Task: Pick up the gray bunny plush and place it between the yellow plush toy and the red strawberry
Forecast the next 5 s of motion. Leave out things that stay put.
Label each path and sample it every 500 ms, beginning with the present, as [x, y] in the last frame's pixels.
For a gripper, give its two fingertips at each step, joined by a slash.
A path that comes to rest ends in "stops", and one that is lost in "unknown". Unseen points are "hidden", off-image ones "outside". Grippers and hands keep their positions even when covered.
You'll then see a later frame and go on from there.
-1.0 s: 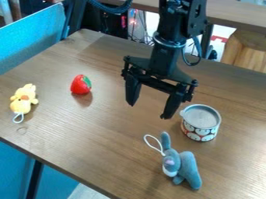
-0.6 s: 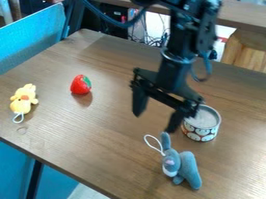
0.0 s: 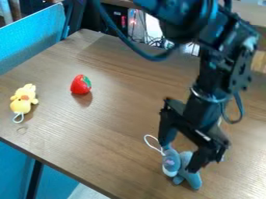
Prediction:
gray bunny plush: [181, 165] [180, 165] [175, 164] [170, 162] [168, 162] [125, 123] [102, 122] [79, 121] [66, 116] [82, 106] [82, 106]
black robot gripper: [163, 146]/[190, 172] [176, 142]/[196, 170] [166, 152]/[185, 178] [158, 160]/[177, 184] [159, 162]/[176, 182] [115, 126]/[137, 141] [91, 125]/[116, 135] [66, 124]/[94, 130] [46, 110]/[79, 112] [43, 103]/[77, 105] [63, 111]/[97, 115]

